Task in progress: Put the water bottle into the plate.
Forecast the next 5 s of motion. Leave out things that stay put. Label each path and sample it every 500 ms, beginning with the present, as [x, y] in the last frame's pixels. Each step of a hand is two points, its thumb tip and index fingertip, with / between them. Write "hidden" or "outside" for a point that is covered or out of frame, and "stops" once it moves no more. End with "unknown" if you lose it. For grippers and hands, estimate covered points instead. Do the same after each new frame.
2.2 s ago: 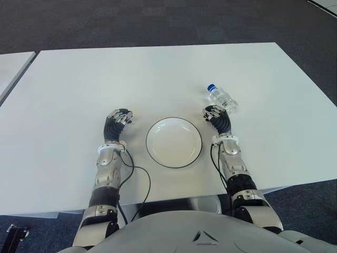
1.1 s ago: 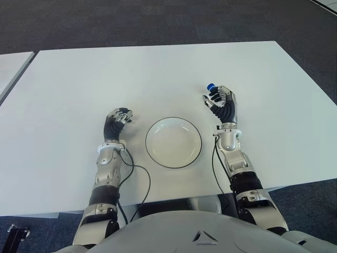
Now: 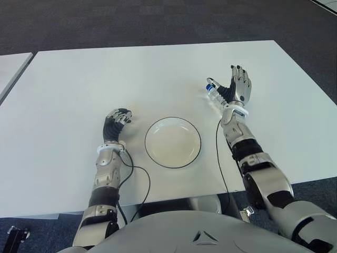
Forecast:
clear water bottle with blue cap: [223, 99] [223, 99] [221, 99] [216, 99] [212, 100] [211, 100] [211, 99] [213, 94] [215, 88] [217, 83] [216, 82]
right robot hand: [208, 79]/[232, 66] [209, 89]/[231, 80] [208, 98]/[227, 90] [205, 103]/[224, 92] [202, 108]/[221, 94] [204, 110]/[221, 94] [205, 110]/[223, 93] [206, 102]/[218, 93] [208, 93]/[212, 93] [209, 85]/[205, 93] [209, 86]/[202, 90]

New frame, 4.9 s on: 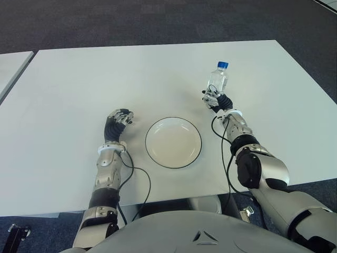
clear water bottle with blue cap: [217, 83] [214, 78] [208, 80] [208, 80] [209, 80] [209, 80] [209, 80] [209, 80] [209, 80] [205, 83] [193, 92]
right robot hand: [210, 86]/[203, 92] [207, 86]/[199, 84] [201, 92]/[192, 86] [202, 92]/[193, 87] [202, 93]/[193, 88] [202, 93]/[194, 89] [202, 93]/[194, 89] [202, 93]/[194, 90] [202, 93]/[195, 90] [199, 97]/[195, 89] [185, 111]/[190, 90]

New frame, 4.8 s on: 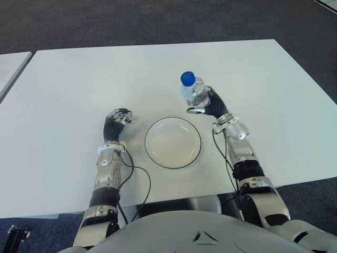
clear water bottle with blue cap: [195, 92] [190, 92] [194, 89] [181, 103] [172, 116] [168, 122] [169, 126] [168, 131] [166, 137] [167, 141] [169, 142]
right robot hand: [187, 111]/[196, 87] [182, 112]/[181, 95] [185, 109]/[185, 92] [176, 120]/[180, 96] [172, 129]/[175, 103] [172, 134]/[172, 109] [174, 138]/[173, 113] [175, 144]/[171, 118] [173, 150]/[166, 123] [169, 151]/[162, 123] [164, 145]/[160, 119]

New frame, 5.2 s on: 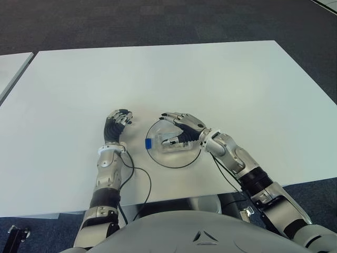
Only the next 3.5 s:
right robot hand: [162, 143]/[160, 118] [163, 136]/[164, 108] [166, 124]/[173, 91] [182, 113]/[199, 84] [200, 108]/[222, 87] [203, 108]/[217, 95] [206, 109]/[213, 104] [208, 110]/[213, 108]

